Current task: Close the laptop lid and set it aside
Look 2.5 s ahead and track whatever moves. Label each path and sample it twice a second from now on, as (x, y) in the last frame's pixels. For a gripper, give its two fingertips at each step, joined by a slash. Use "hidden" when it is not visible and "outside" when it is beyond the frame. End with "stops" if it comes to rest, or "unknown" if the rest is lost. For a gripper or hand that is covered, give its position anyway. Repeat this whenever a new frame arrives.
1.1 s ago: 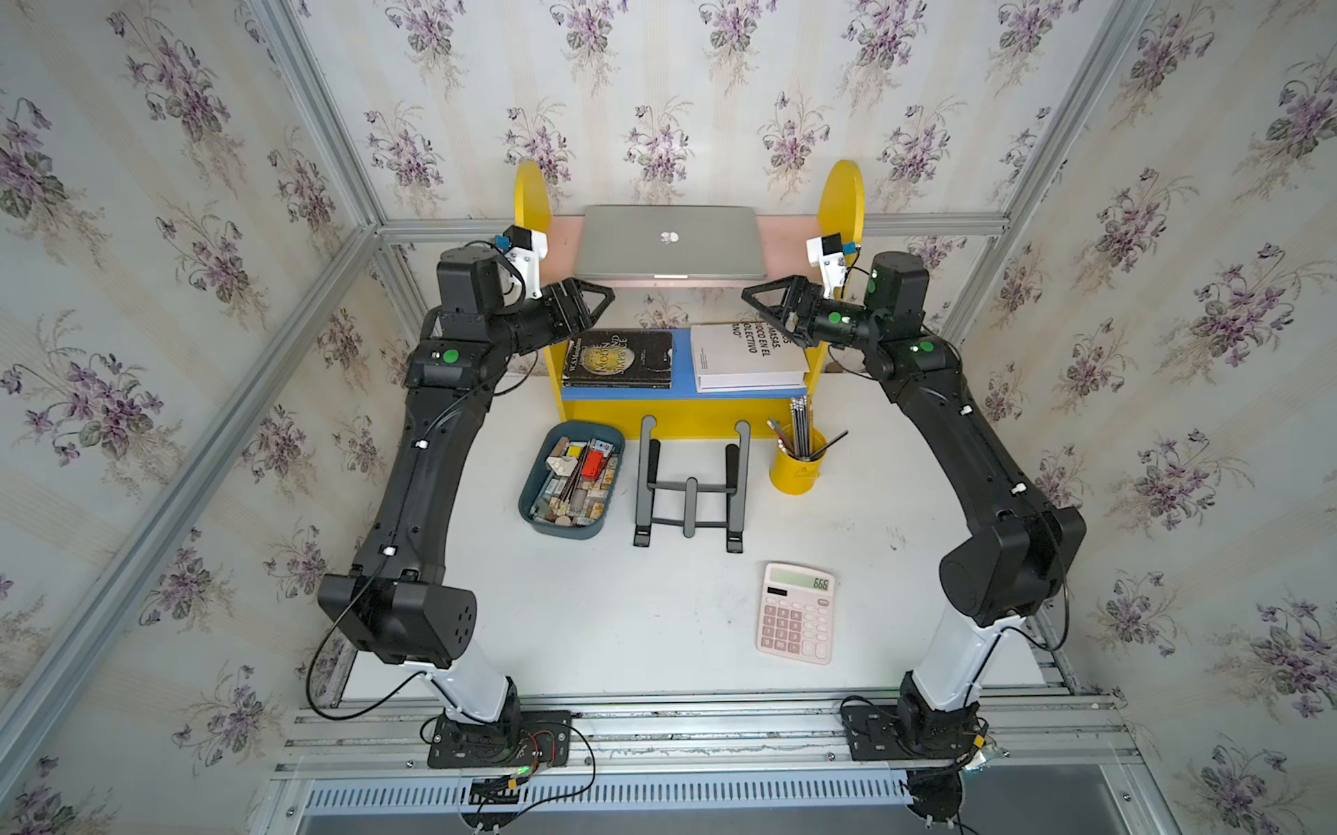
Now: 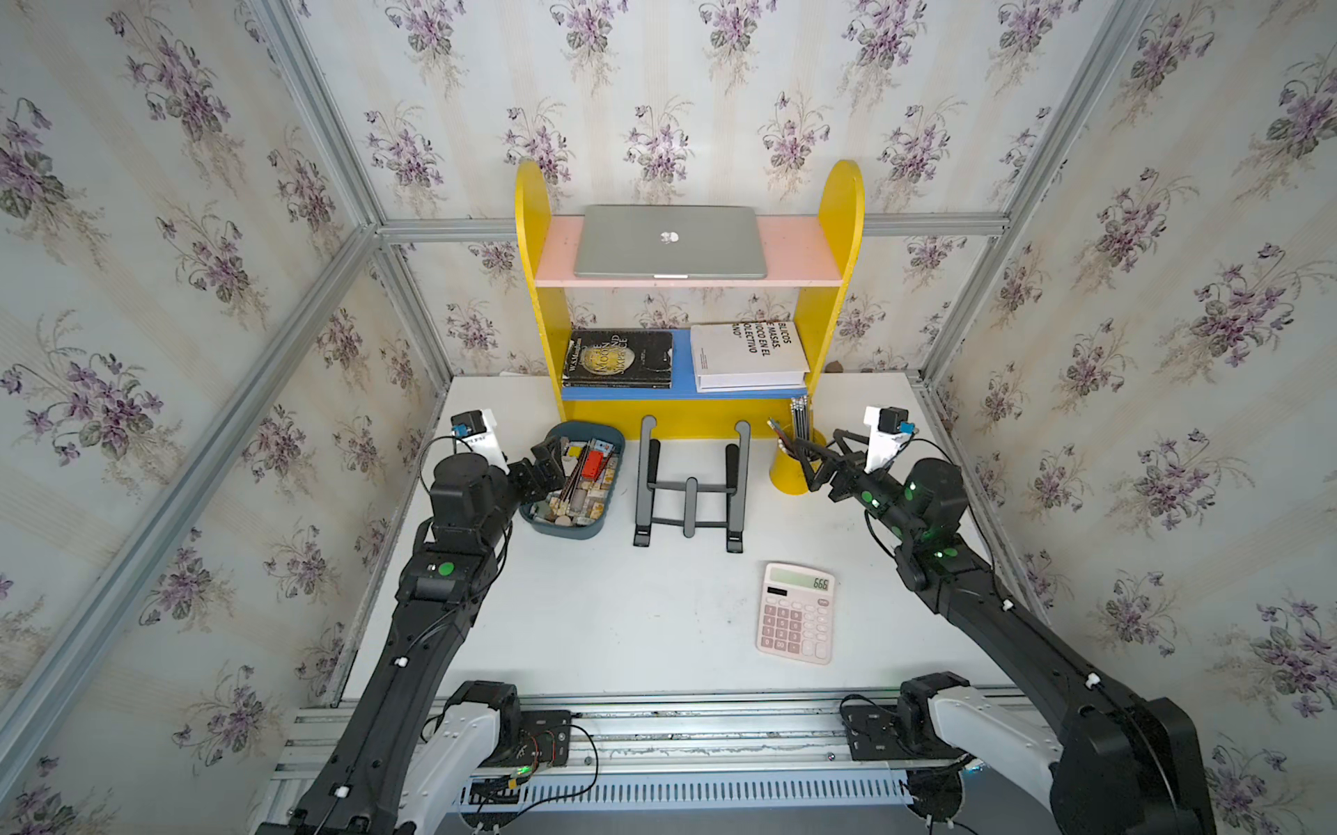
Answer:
robot's left gripper: (505, 454)/(556, 440) (462, 500)/(518, 478) (467, 518)/(522, 502) (483, 499)/(536, 490) (487, 482)/(538, 475) (490, 485)/(541, 478)
robot's right gripper: (798, 441)/(835, 432) (856, 481)/(907, 488) (875, 498)/(930, 512) (871, 492)/(925, 502) (846, 489)/(897, 489) (849, 473)/(899, 476)

